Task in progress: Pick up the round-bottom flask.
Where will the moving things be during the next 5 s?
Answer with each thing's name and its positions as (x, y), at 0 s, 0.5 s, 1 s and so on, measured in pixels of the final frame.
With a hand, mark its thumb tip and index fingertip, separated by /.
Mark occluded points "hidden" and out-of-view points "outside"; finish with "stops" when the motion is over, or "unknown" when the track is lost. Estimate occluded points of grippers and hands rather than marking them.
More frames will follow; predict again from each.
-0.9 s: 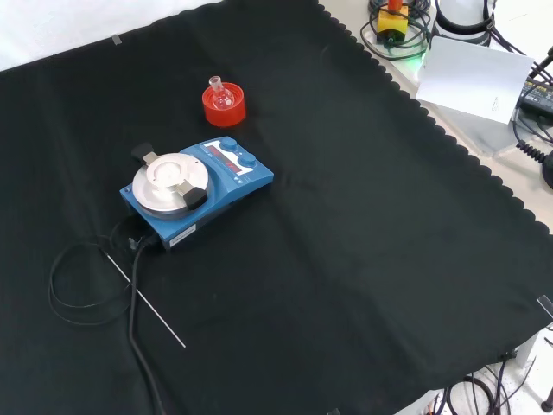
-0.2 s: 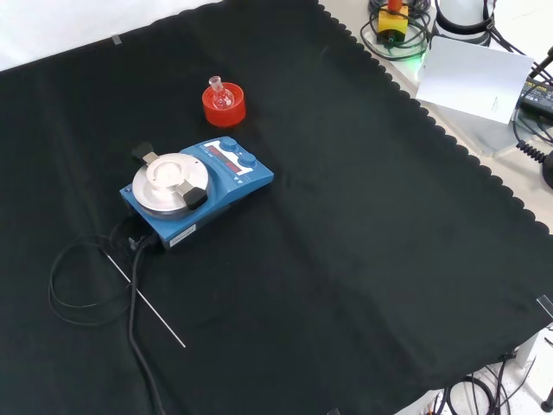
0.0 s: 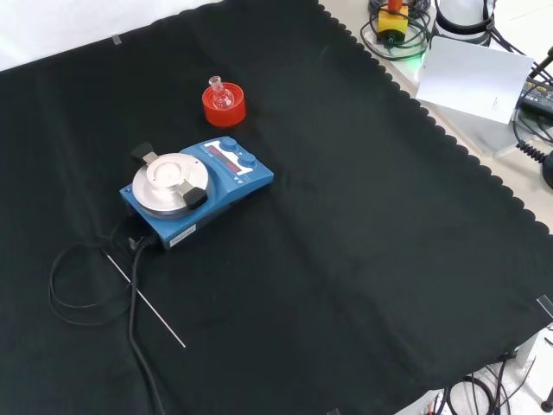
white robot hand: outside outside outside outside (221, 26)/(184, 17) (223, 45)/(187, 39) (224, 60)/(191, 56) (223, 68)/(192, 64) (223, 75)/(194, 72) (225, 78)/(196, 76) (226, 83)/(198, 80)

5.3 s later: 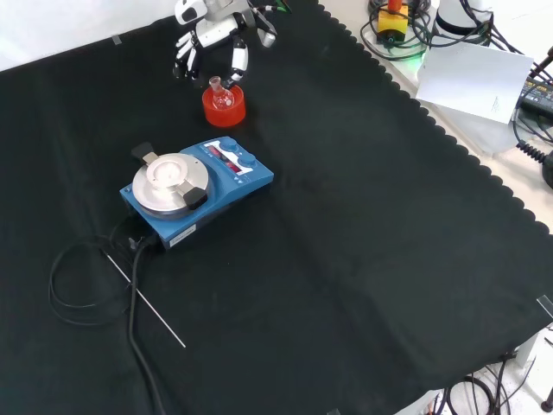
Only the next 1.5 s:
round-bottom glass flask: (221, 94) (221, 95) (217, 86) (213, 80)
white robot hand: (226, 86)/(199, 83) (226, 88)/(205, 85) (224, 80)/(202, 76) (223, 73)/(200, 68)

